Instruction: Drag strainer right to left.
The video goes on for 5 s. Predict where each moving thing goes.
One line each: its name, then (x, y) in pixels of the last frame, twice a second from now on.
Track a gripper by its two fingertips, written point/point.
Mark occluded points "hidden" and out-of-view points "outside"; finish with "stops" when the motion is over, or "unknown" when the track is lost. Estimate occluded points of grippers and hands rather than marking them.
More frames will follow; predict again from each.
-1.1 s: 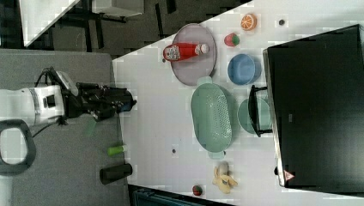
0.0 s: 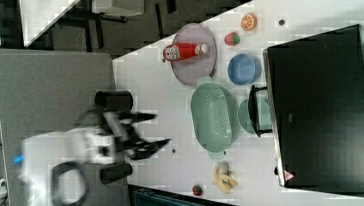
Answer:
green oval strainer: (212, 118) (212, 118) (212, 118) (211, 118) (205, 120) (197, 121) (183, 125) (171, 128) (161, 127) (153, 127) (152, 127)
robot gripper: (158, 116)/(172, 139) (194, 113)/(202, 136) (215, 112)/(219, 135) (212, 114)/(216, 136) (204, 115)/(207, 136) (194, 117)/(196, 137) (181, 120)/(182, 140) (169, 122)/(169, 141) (161, 122)/(162, 140) (153, 121)/(154, 139) (147, 123)/(149, 141)

